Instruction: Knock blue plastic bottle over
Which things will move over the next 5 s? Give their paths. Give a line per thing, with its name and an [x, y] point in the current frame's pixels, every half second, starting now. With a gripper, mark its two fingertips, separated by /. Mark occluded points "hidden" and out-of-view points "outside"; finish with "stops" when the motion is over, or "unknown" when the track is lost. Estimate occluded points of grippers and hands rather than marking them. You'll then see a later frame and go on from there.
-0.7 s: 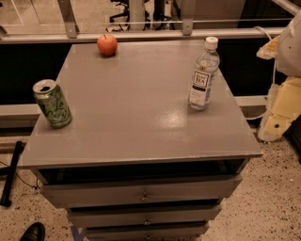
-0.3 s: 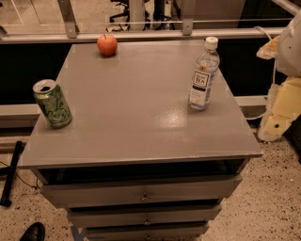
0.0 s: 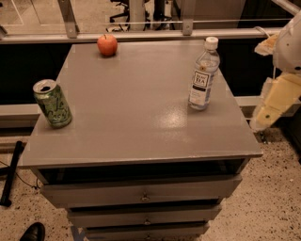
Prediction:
clear plastic bottle with white cap: [204, 76] [204, 76] [204, 76] [204, 76] [204, 76] [200, 75] [195, 75] [189, 78] [185, 87] [183, 93] [182, 95]
robot gripper with yellow fingers: [254, 128]/[256, 50] [236, 106]/[252, 45] [220, 98]/[240, 48] [206, 97]/[223, 55] [191, 96]/[206, 61] [188, 86]/[194, 67] [185, 87]/[188, 67] [181, 93]/[181, 72] [177, 104]/[174, 81] [175, 111]/[170, 88] [175, 112]/[169, 89]

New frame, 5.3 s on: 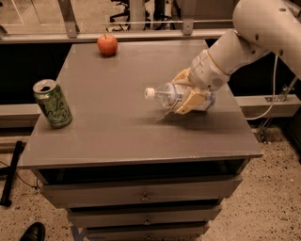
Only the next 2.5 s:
clear plastic bottle with white cap: [182, 97] [182, 104] [184, 108] stops
robot gripper with yellow fingers: [174, 113]/[168, 90] [176, 119]/[167, 94] [186, 131]/[164, 92] [199, 139]/[166, 87] [212, 132]/[182, 82] [234, 109]/[210, 58]

